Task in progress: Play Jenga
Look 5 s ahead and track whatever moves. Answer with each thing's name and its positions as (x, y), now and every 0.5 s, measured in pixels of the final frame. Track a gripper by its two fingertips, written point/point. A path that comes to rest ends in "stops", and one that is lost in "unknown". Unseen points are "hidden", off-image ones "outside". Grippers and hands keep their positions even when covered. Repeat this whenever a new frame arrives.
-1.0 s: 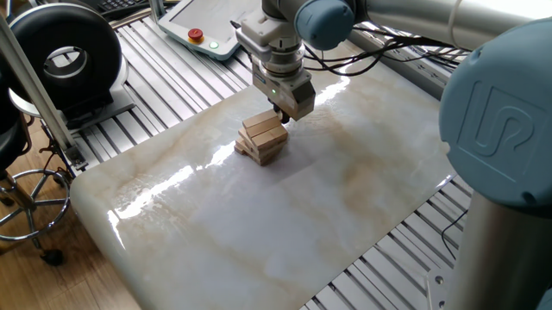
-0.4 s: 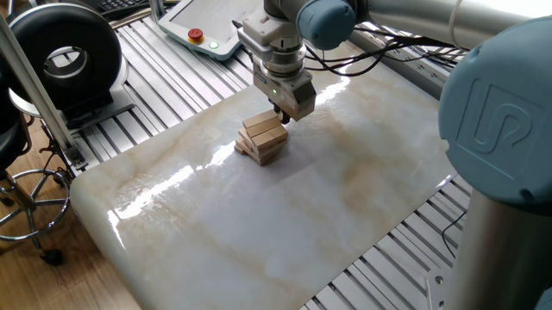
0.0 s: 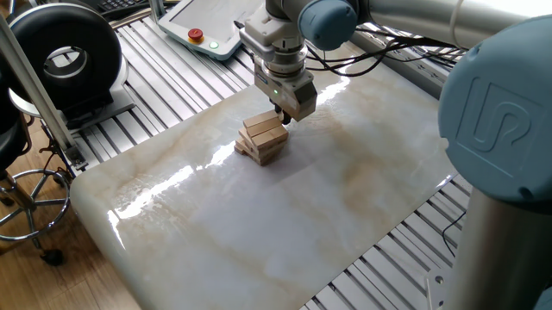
wooden Jenga block: (273, 123) (276, 122) (278, 122) (281, 121) (285, 120) (293, 117) (300, 115) (304, 110) (303, 109) (299, 109) (295, 110)
gripper: (281, 119)/(279, 117) (284, 119)/(282, 117) (285, 118)/(283, 117) (287, 117)/(285, 116) (291, 117)/(289, 115) (298, 115)/(296, 113) (308, 111)/(306, 109) (314, 107)/(312, 105) (315, 105)/(313, 103) (309, 105)/(308, 103) (304, 107)/(302, 105)

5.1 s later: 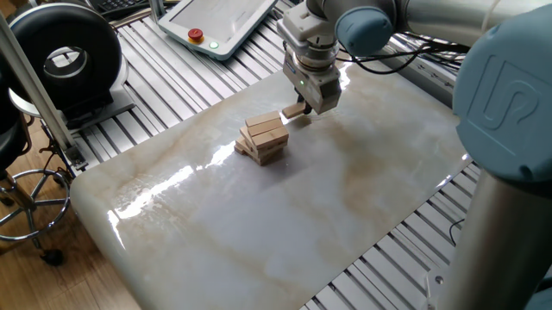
gripper: (303, 107)/(301, 105) (303, 109)/(298, 103) (306, 112)/(294, 100) (305, 114)/(293, 102) (307, 115)/(294, 103) (307, 109)/(295, 97) (300, 107)/(288, 95) (284, 113)/(274, 100) (273, 119)/(263, 105) (275, 117)/(266, 103) (287, 110)/(277, 96)

